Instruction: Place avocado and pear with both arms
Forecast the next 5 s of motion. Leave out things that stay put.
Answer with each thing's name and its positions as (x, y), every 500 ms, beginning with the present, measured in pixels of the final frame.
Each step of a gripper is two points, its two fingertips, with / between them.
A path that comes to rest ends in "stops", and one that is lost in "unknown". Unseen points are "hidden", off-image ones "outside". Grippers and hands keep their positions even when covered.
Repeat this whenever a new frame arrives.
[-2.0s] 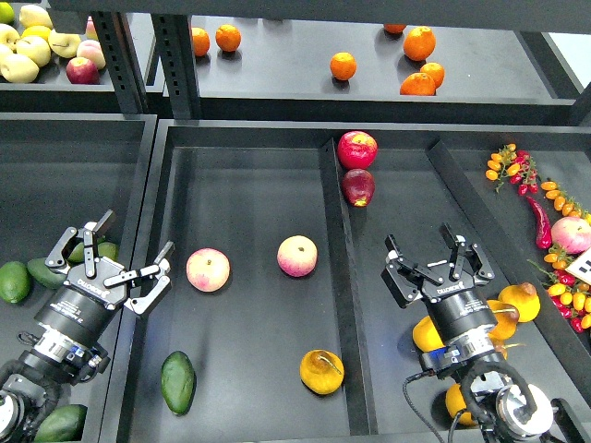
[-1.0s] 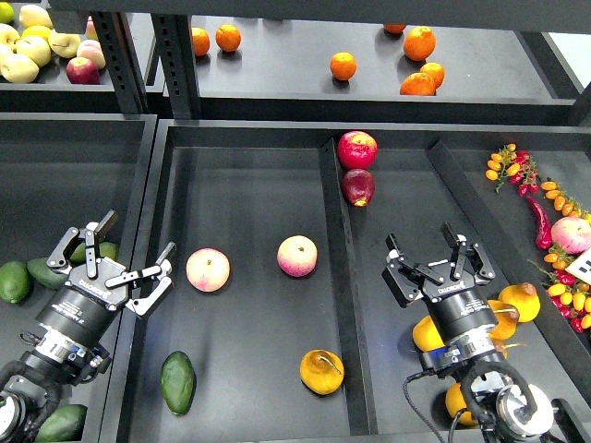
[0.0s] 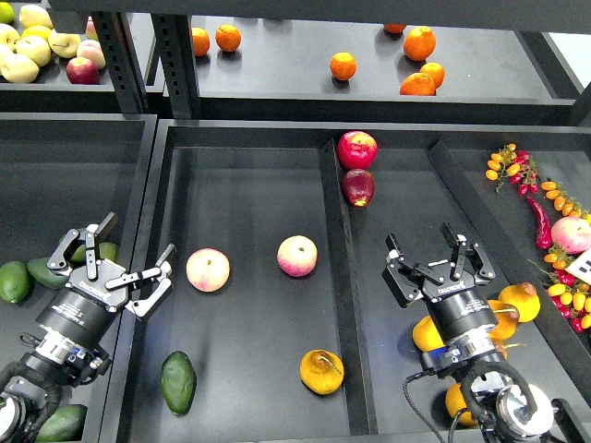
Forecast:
green avocado: (178, 382) (178, 382) (178, 382) (178, 382) (178, 382) (178, 382) (178, 382) (178, 382) (178, 382) (189, 385) (198, 388)
left gripper: (115, 215)/(173, 246) (187, 155)/(217, 215) (253, 190)/(236, 251) (245, 258)/(209, 303) (224, 338)/(172, 366) (214, 360)/(160, 383) (208, 365)/(156, 387) (205, 369)/(155, 390) (206, 375)/(156, 396) (211, 379)/(164, 398) (216, 379)/(180, 394)
right gripper: (391, 236)/(446, 224) (392, 234)/(448, 223) (392, 234)/(447, 222) (400, 206)/(457, 196) (411, 171)/(469, 162) (415, 165)/(474, 157) (418, 167)/(477, 159) (420, 169)/(478, 162) stops

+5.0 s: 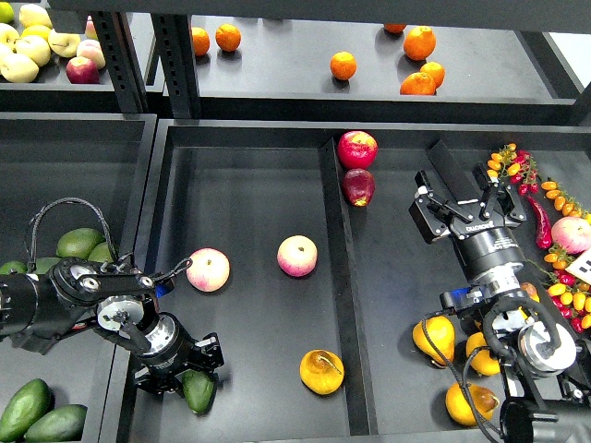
green avocado: (198, 388) (205, 376) (203, 312) (136, 296) (56, 330) (38, 352) (51, 365) stops
left gripper: (216, 379)/(180, 394) (222, 368)/(187, 383) (221, 303)/(186, 319) (155, 286)/(119, 303) (76, 318)/(40, 340) (59, 340)/(23, 362) (70, 352)/(34, 374) (65, 345)/(28, 367) (48, 259)/(15, 286) (34, 192)/(32, 247) (18, 141)/(54, 196)
right gripper: (420, 173)/(478, 165) (420, 173)/(478, 165) (420, 173)/(478, 165) (413, 153)/(472, 144) (404, 116)/(463, 105) (396, 98)/(456, 86) (396, 99)/(456, 87) (387, 107)/(446, 93) (346, 145)/(402, 123) (319, 206)/(364, 172) (322, 264)/(355, 214)

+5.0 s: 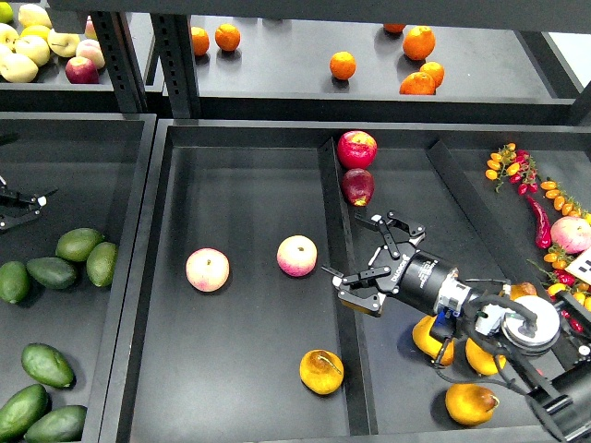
yellow pear: (321, 372) (321, 372) (321, 372) (321, 372) (321, 372) (321, 372) (321, 372) (321, 372) (319, 369) (317, 376) (313, 385)
left gripper: (17, 138)/(55, 192) (28, 230)/(80, 259) (42, 230)/(97, 256) (57, 224)/(116, 254) (90, 249)/(146, 272) (104, 258)/(159, 280) (120, 265)/(173, 290) (133, 272)/(186, 299) (139, 275)/(192, 302) (138, 277)/(191, 304) (138, 282)/(189, 308)
right gripper: (322, 268)/(355, 217) (362, 297)/(377, 238) (358, 355)/(355, 292) (354, 366)/(348, 301) (351, 399)/(337, 337) (348, 405)/(334, 345) (343, 407)/(330, 348) (337, 410)/(326, 351) (326, 405)/(316, 348) (322, 401)/(316, 357) (314, 399)/(310, 366)

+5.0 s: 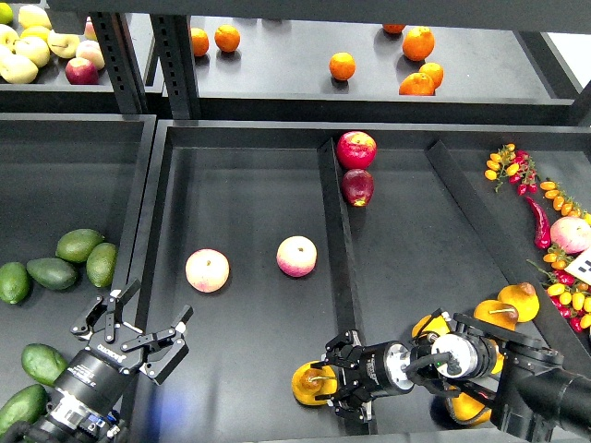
yellow pear: (314, 384) (327, 360) (351, 323) (403, 333) (414, 373) (416, 382) (418, 382) stops
left gripper: (138, 282)/(189, 308) (139, 284)/(191, 311) (140, 286)/(193, 314) (141, 287)/(193, 314) (139, 290)/(191, 317) (139, 291)/(191, 317) (139, 292)/(191, 318) (139, 293)/(191, 319) (138, 294)/(191, 320) (137, 293)/(189, 319) (138, 281)/(187, 305)
right gripper: (315, 398)/(311, 365) (328, 373)/(327, 341) (351, 336)/(352, 306) (403, 345)/(404, 315) (414, 387)/(413, 357) (416, 396)/(415, 365) (409, 363)/(415, 325) (396, 301)/(415, 250) (371, 260)/(399, 215) (360, 235)/(400, 204) (356, 246)/(400, 220)

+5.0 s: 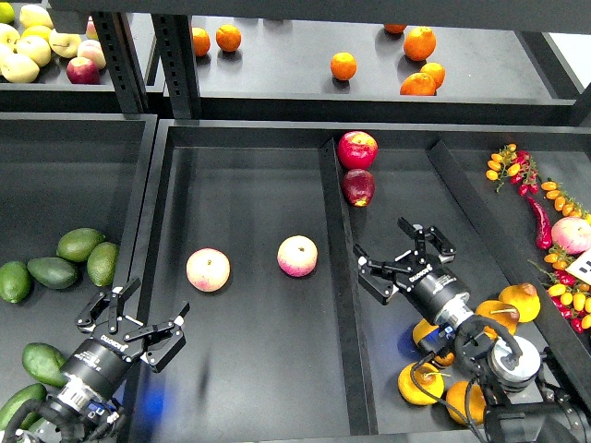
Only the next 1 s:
left gripper: (138, 281)/(187, 305) (138, 230)/(191, 254) (127, 156)/(189, 188)
right gripper: (356, 246)/(400, 221) (354, 245)/(401, 223) (363, 189)/(420, 171)

